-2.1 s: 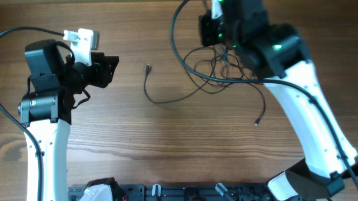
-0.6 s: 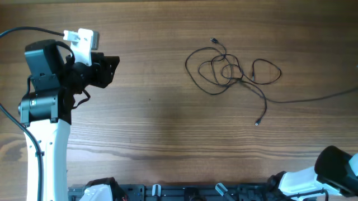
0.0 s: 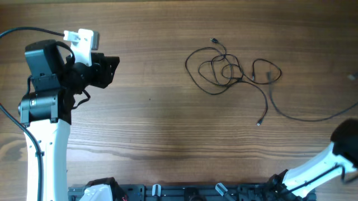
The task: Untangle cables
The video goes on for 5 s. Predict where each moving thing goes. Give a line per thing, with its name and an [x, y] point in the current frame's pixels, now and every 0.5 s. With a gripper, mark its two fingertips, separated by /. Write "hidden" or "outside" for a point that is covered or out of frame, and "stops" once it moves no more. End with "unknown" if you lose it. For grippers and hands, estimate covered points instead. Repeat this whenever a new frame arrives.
thick black cable: [313, 106] [313, 101] [312, 99] [315, 103] [316, 102] [327, 107] [335, 112] [332, 115] [329, 119] [327, 123] [328, 127]
robot's right gripper: outside [348, 28]/[349, 28] [349, 45]/[349, 45] outside outside outside outside outside outside outside outside

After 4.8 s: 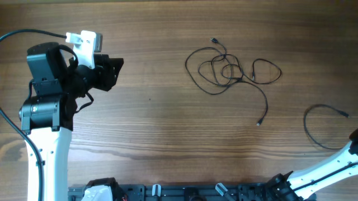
robot's left gripper: [110, 57]/[123, 60] [110, 57]/[123, 61] [110, 57]/[123, 61] [105, 56]/[127, 62] [105, 56]/[128, 62] [107, 60]/[131, 65] [111, 61]/[133, 65] [111, 62]/[133, 66] stops
robot's right gripper: outside outside outside [345, 25]/outside [269, 35]/[293, 41] [249, 48]/[273, 51] [242, 60]/[263, 61] [233, 66]/[253, 67] [230, 71]/[250, 71] [225, 73]/[244, 73] [223, 71]/[241, 71]

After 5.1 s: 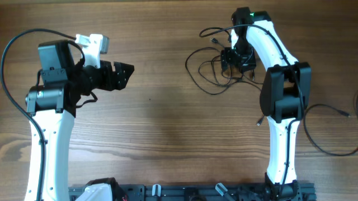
thin black cable: [245, 71] [229, 74] [205, 76] [198, 70] [199, 54] [223, 41] [251, 35] [299, 37] [344, 47] [336, 45] [348, 57]
black USB cable: [224, 78] [207, 80] [184, 84] [175, 88] [171, 89] stops
robot's left gripper: [112, 64]/[133, 68] [112, 64]/[133, 68] [112, 64]/[133, 68] [112, 64]/[133, 68] [112, 64]/[134, 68] [112, 65]/[134, 69] [114, 66]/[136, 70] [114, 65]/[135, 69] [120, 63]/[140, 69] [131, 64]/[150, 72] [131, 63]/[151, 71]
robot's right gripper: [224, 70]/[241, 71] [226, 70]/[226, 70] [177, 81]/[177, 81] [185, 70]/[185, 70] [197, 40]/[198, 40] [227, 12]/[228, 12] outside outside outside outside outside

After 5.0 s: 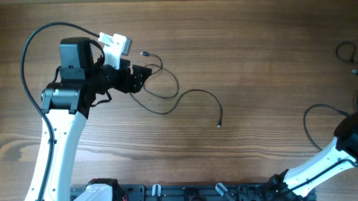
thin black cable: [348, 57] [350, 59] [350, 59] [351, 64] [351, 66] [351, 66] [351, 66] hidden hidden hidden hidden
robot's left gripper: [131, 63]/[151, 71] [133, 63]/[152, 71] [137, 63]/[156, 72] [136, 64]/[156, 73] [134, 63]/[155, 73] [127, 58]/[150, 67] outside/[139, 14] [119, 15]/[151, 30] [118, 17]/[151, 30] [112, 31]/[143, 35] [90, 37]/[122, 34]
robot's right gripper: outside outside outside outside outside outside outside/[353, 10] [297, 4]/[332, 14] [260, 17]/[293, 23] [225, 29]/[255, 26] [195, 43]/[222, 37]

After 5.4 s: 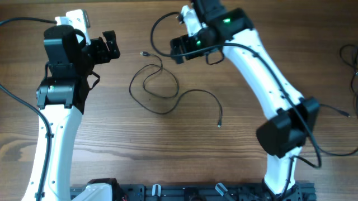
robot's left gripper: [83, 38]/[114, 34] [74, 41]/[104, 33] [75, 41]/[106, 33] [75, 41]/[106, 33] [76, 41]/[106, 33] [83, 39]/[113, 35] stops
robot's right gripper: [171, 56]/[196, 48] [168, 53]/[193, 47] [158, 50]/[183, 44] [158, 64]/[181, 56] [162, 74]/[184, 65] [163, 77]/[184, 67] [161, 73]/[182, 63] [162, 75]/[182, 65] [161, 79]/[181, 68] [162, 80]/[181, 69] [164, 79]/[184, 69]

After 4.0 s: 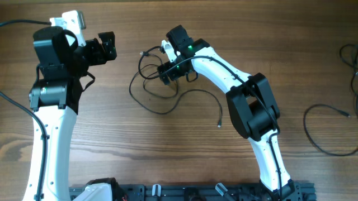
black USB cable: [171, 89] [171, 89] [171, 89] [171, 89] [173, 89] [172, 88] [167, 88] [166, 85] [175, 63] [180, 58] [217, 57]
robot's right gripper: [161, 79]/[181, 68] [162, 80]/[181, 69] [164, 79]/[184, 69] [168, 78]/[190, 69] [174, 77]/[188, 71] [177, 78]/[177, 78] [161, 77]/[161, 77] [165, 70]/[165, 70] [183, 34]/[183, 34] [191, 22]/[192, 22] [219, 6]/[219, 6]

